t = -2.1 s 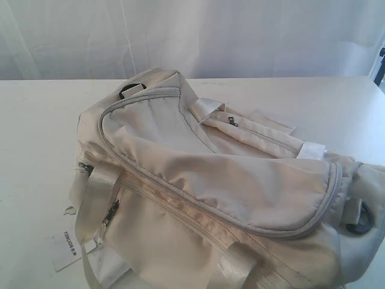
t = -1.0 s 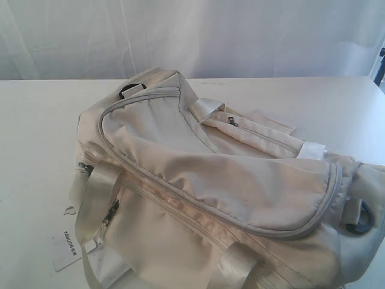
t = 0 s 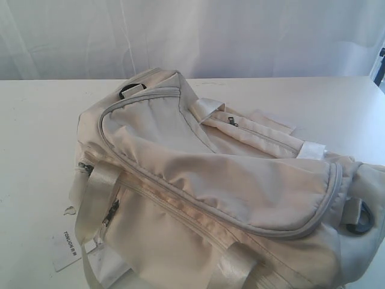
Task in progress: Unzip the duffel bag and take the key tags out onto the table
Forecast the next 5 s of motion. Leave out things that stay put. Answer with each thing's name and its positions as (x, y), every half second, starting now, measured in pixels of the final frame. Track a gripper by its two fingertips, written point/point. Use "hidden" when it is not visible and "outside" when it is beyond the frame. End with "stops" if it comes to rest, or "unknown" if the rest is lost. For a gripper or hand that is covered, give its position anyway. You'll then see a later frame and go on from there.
beige duffel bag: (217, 193) (217, 193) (217, 193) (217, 193) (217, 193) (217, 193) (217, 193) (217, 193) (216, 193) (215, 194) (200, 200)
robot's left gripper: outside outside outside outside outside outside (43, 196)/(45, 197) (89, 84)/(90, 84) (109, 94)/(133, 93) (121, 114)/(122, 114) (69, 127)/(71, 127)
robot's right gripper: outside outside outside outside outside outside (360, 162)/(360, 162) (328, 159)/(328, 159) (311, 165)/(311, 165) (312, 158)/(312, 158) (319, 162)/(359, 156)

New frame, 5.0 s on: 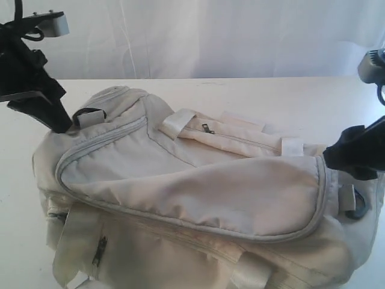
beige duffel bag: (200, 200) (186, 203) (181, 201) (179, 198) (183, 198) (183, 198) (185, 198) (187, 199) (188, 199) (190, 198) (193, 196)
robot's left gripper: (69, 127)/(71, 127) (26, 164)/(28, 165) (31, 168)/(34, 169) (18, 152)/(21, 152) (17, 136)/(19, 137) (65, 59)/(96, 58) (180, 106)/(206, 101) (226, 118)/(251, 115) (256, 137)/(283, 136) (267, 119)/(269, 119) (258, 84)/(260, 84)
robot's right gripper: (319, 162)/(359, 156) (336, 180)/(376, 176) (338, 159)/(342, 158) (328, 134)/(332, 133) (326, 117)/(341, 115) (256, 137)/(283, 134) (277, 212)/(300, 203) (330, 172)/(354, 161) (344, 159)/(369, 149) (345, 155)/(370, 144) (326, 108)/(351, 98)

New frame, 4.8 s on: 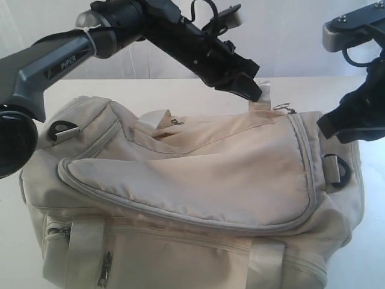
robot's left gripper: (260, 93)/(262, 93) (257, 83)/(259, 83) (256, 85)/(259, 85) (257, 85)/(259, 85) (258, 82)/(260, 82) (258, 82)/(260, 82) (258, 76)/(260, 76) stops
robot's right gripper: (337, 137)/(363, 127) (354, 61)/(366, 59) (314, 73)/(326, 84) (294, 80)/(313, 109) (271, 70)/(287, 99) (276, 91)/(295, 116) (255, 76)/(276, 101) (265, 50)/(289, 75) (267, 90)/(296, 93) (252, 107)/(280, 102) (258, 109)/(277, 105)

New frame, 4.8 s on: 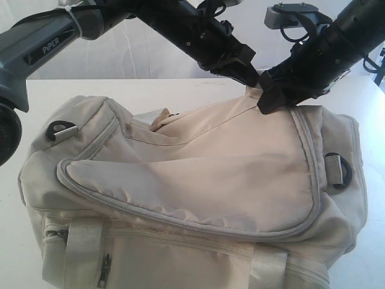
robot's right gripper: (257, 110)/(278, 106) (251, 111)/(279, 108) (255, 106)/(270, 105) (256, 92)/(271, 91) (273, 79)/(289, 77) (290, 85)/(296, 84) (285, 69)/(297, 67) (262, 92)/(282, 88) (268, 98)/(272, 97) (277, 72)/(278, 72) (302, 79)/(303, 78)

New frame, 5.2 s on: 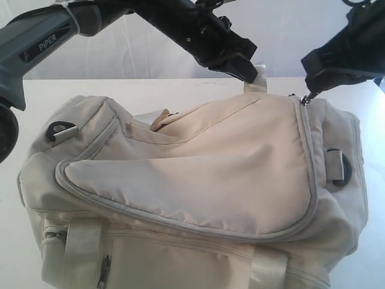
robot's left gripper: (253, 75)/(256, 75) (253, 75)/(255, 75) (252, 74)/(254, 74) (251, 74)/(253, 74) (249, 73)/(252, 73) (206, 50)/(226, 57) (173, 61)/(175, 61) (165, 233)/(168, 235) outside (300, 286)/outside (283, 247)/outside
robot's right gripper: (310, 85)/(312, 85) (325, 117)/(327, 117) (336, 182)/(338, 182) (316, 237)/(318, 236) (298, 262)/(305, 259) (311, 191)/(346, 178) (316, 193)/(351, 179) (315, 176)/(351, 167) (315, 182)/(352, 177) (315, 184)/(352, 179) (315, 178)/(352, 174)

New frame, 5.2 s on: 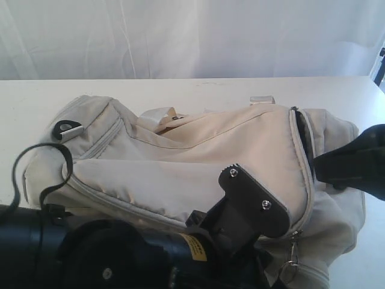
robot's left gripper: (278, 259)/outside (276, 262)/outside (283, 256)/outside (307, 275)/(311, 278) (315, 273)/(320, 277) (317, 280)/(321, 285) (316, 285)/outside outside outside (222, 284)/(225, 288) (137, 252)/(140, 256)
robot's right gripper: (314, 172)/(352, 168) (314, 170)/(352, 166) (314, 170)/(352, 166) (314, 171)/(352, 167) (304, 175)/(339, 171) (284, 196)/(318, 193) (280, 204)/(305, 204) (289, 204)/(291, 204) (289, 204)/(291, 204) (289, 202)/(290, 202) (289, 199)/(290, 199)

